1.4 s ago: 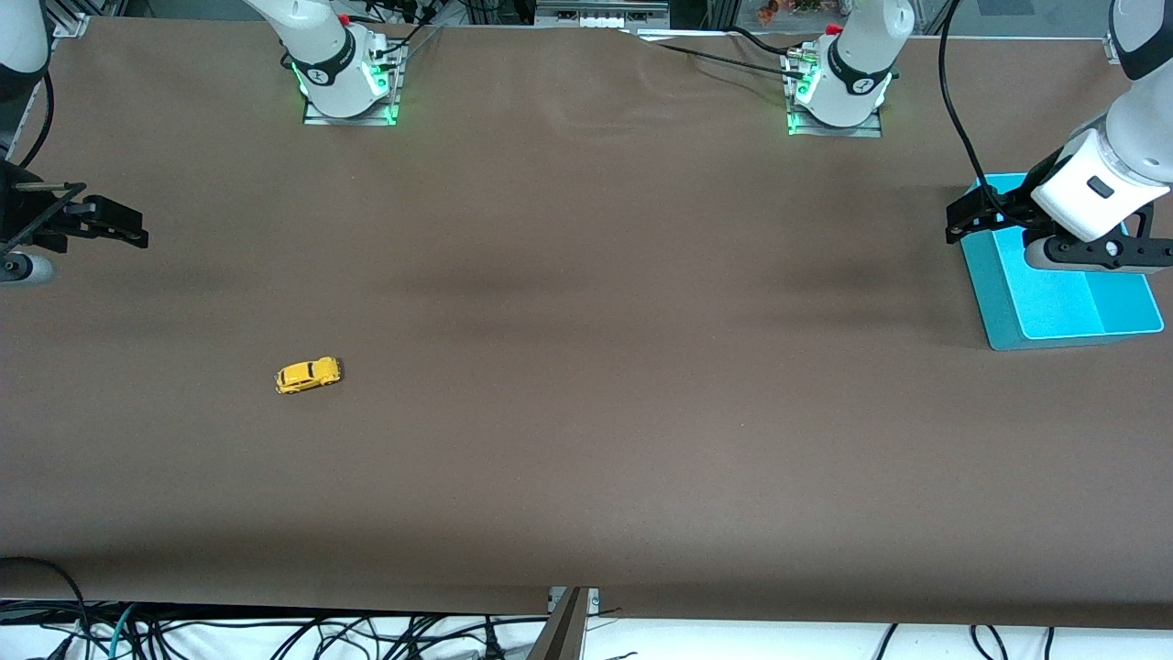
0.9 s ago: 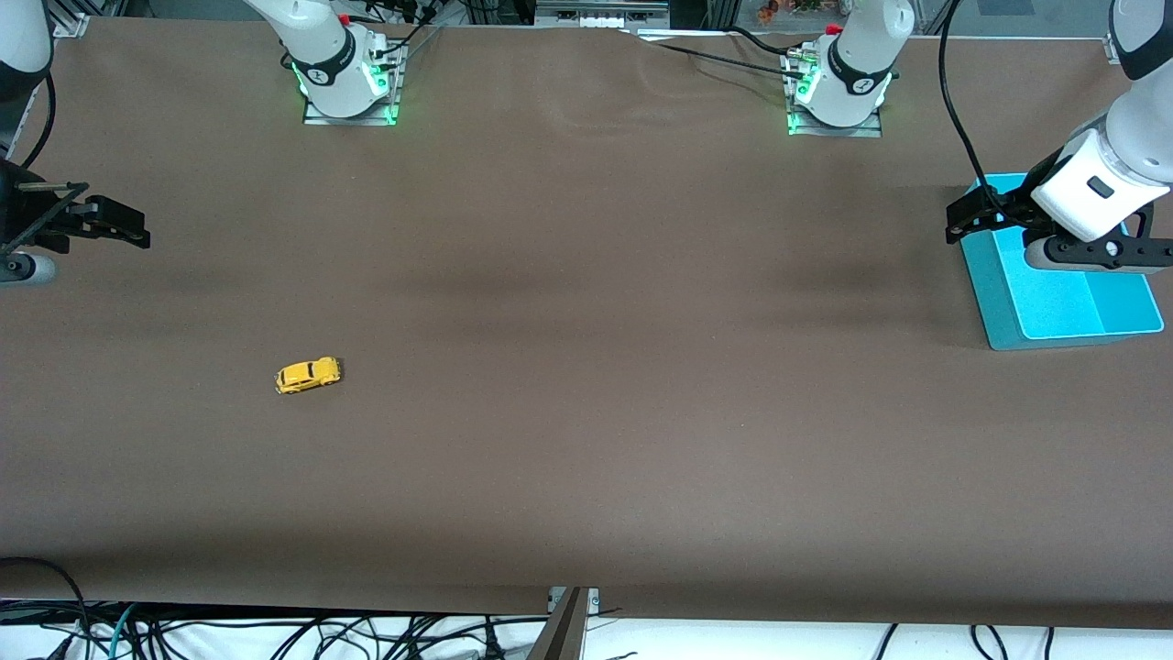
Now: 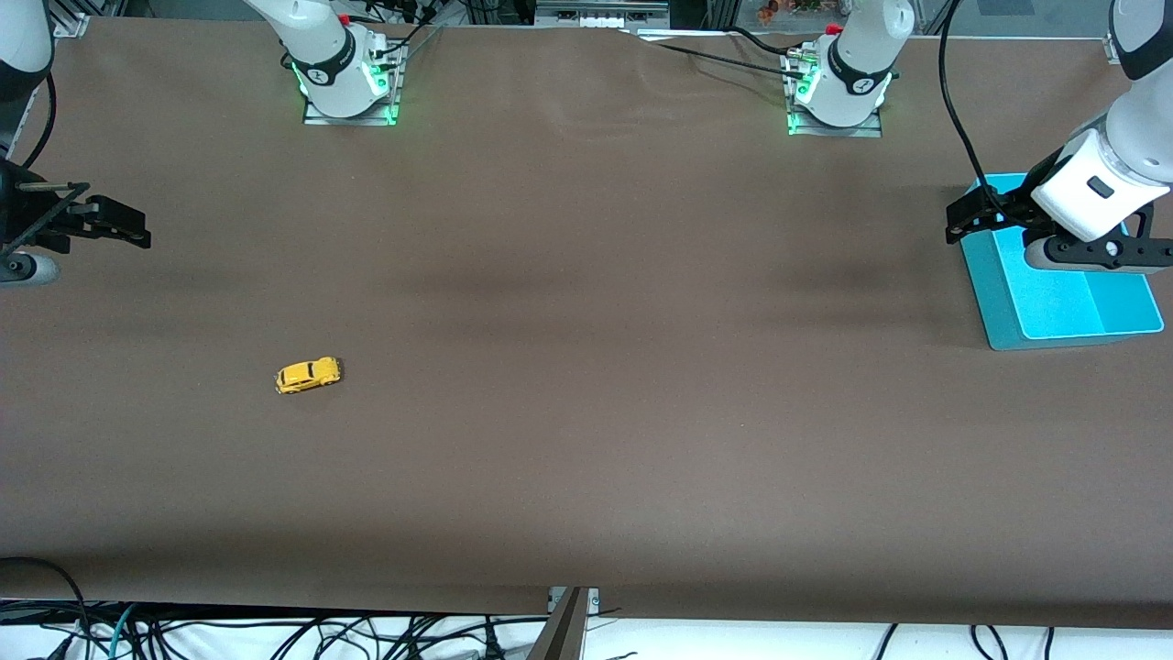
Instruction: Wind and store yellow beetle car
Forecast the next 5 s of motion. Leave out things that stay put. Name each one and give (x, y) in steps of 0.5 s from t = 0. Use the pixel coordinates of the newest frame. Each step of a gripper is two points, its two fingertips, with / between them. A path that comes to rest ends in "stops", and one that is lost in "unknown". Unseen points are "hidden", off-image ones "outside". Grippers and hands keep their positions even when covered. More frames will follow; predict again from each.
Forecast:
robot's right gripper: (70, 246)/(144, 241) (106, 251)/(179, 242) (158, 262)/(227, 247) (210, 316)/(257, 273) (250, 365)/(270, 313) (273, 388)/(279, 338) (290, 395)/(290, 347) (298, 397)/(295, 353) (299, 386)/(298, 367) stops

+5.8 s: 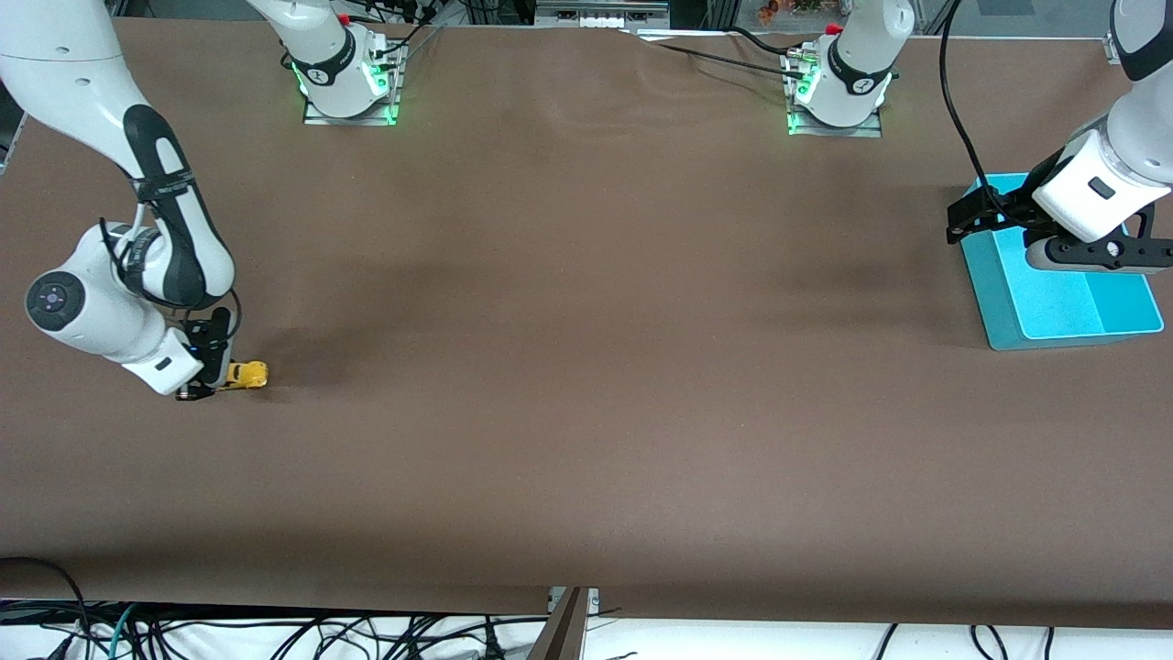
yellow beetle toy car: (236, 376) (224, 375) (236, 374) (387, 369) (635, 358) (847, 346) (944, 340) (959, 339) stops
robot's left gripper: (952, 236)/(1021, 238) (952, 236)/(1021, 238) (952, 236)/(1021, 238) (952, 236)/(1022, 238) (952, 236)/(1022, 238) (952, 236)/(1021, 239) (946, 238)/(1014, 241) (939, 257)/(1004, 261) (933, 272)/(992, 290) (936, 282)/(981, 315) (952, 296)/(979, 339)
robot's right gripper: (223, 384)/(226, 365) (209, 384)/(213, 365) (222, 392)/(228, 356) (211, 407)/(218, 359) (210, 411)/(218, 363) (197, 420)/(206, 370) (175, 423)/(197, 370) (166, 406)/(209, 358) (187, 362)/(245, 331) (152, 313)/(215, 281) (92, 315)/(167, 285)

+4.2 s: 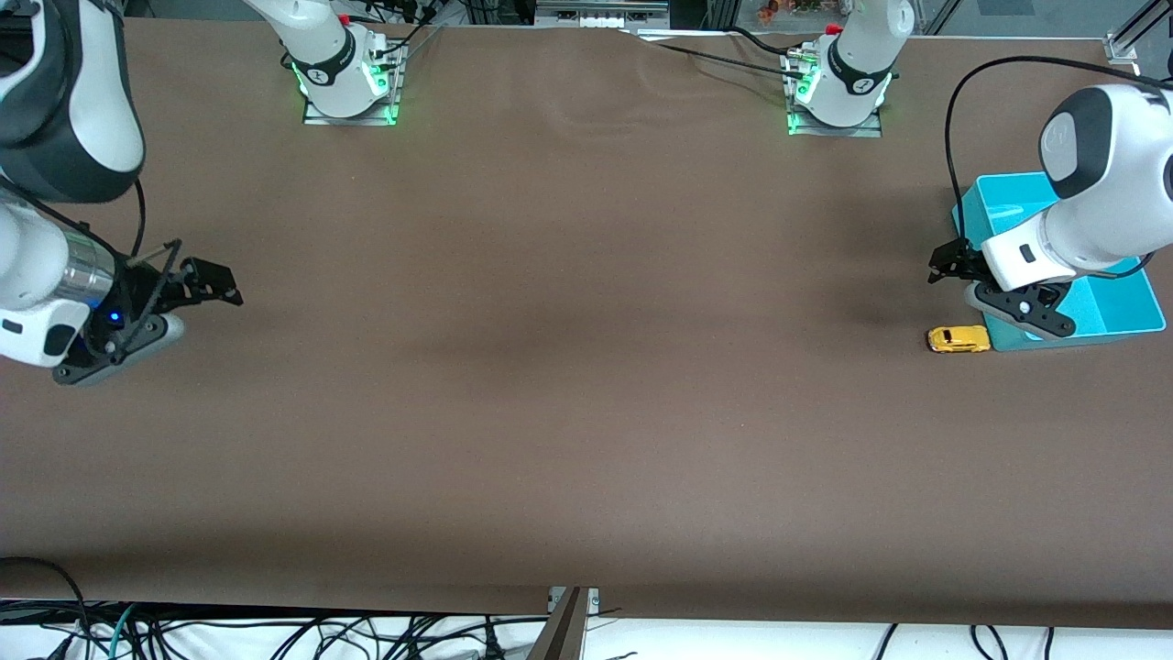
yellow beetle toy car: (959, 339) (959, 339) (959, 339) (959, 337) (961, 320) (964, 304) (968, 287) (985, 265) (1002, 243) (1013, 228) (1011, 229)
robot's left gripper: (934, 277)/(987, 302) (940, 285)/(977, 323) (949, 300)/(970, 344) (942, 309)/(955, 353) (952, 321)/(959, 346) (950, 312)/(955, 335) (971, 273)/(975, 297) (1042, 230)/(1043, 256) (1031, 217)/(1033, 241) (996, 217)/(998, 239) (1007, 204)/(1014, 248)
robot's right gripper: (177, 330)/(236, 299) (136, 314)/(202, 282) (65, 305)/(148, 275) (40, 277)/(123, 253) (52, 234)/(132, 227) (63, 230)/(140, 224) (63, 231)/(141, 225) (77, 232)/(151, 225) stops

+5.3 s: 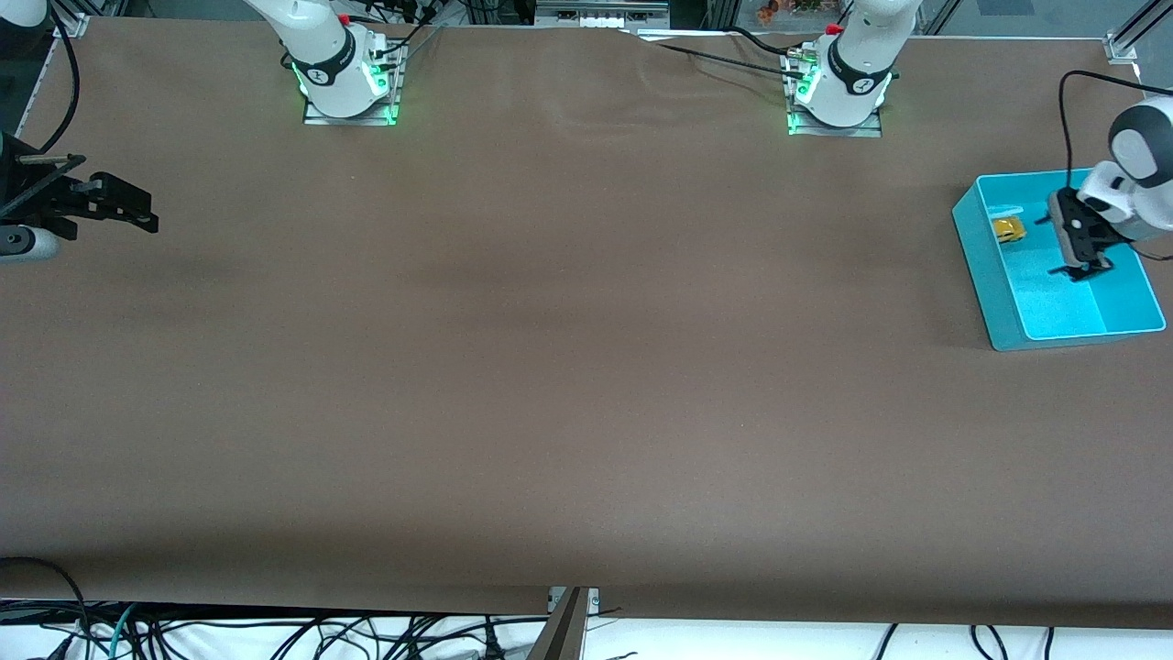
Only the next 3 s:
robot's left gripper: (1041, 225)/(1055, 270) (1086, 264)/(1110, 316) (1044, 265)/(1101, 307) (989, 242)/(1062, 259) (965, 219)/(1039, 221) (965, 218)/(1041, 221) (943, 222)/(1017, 224)

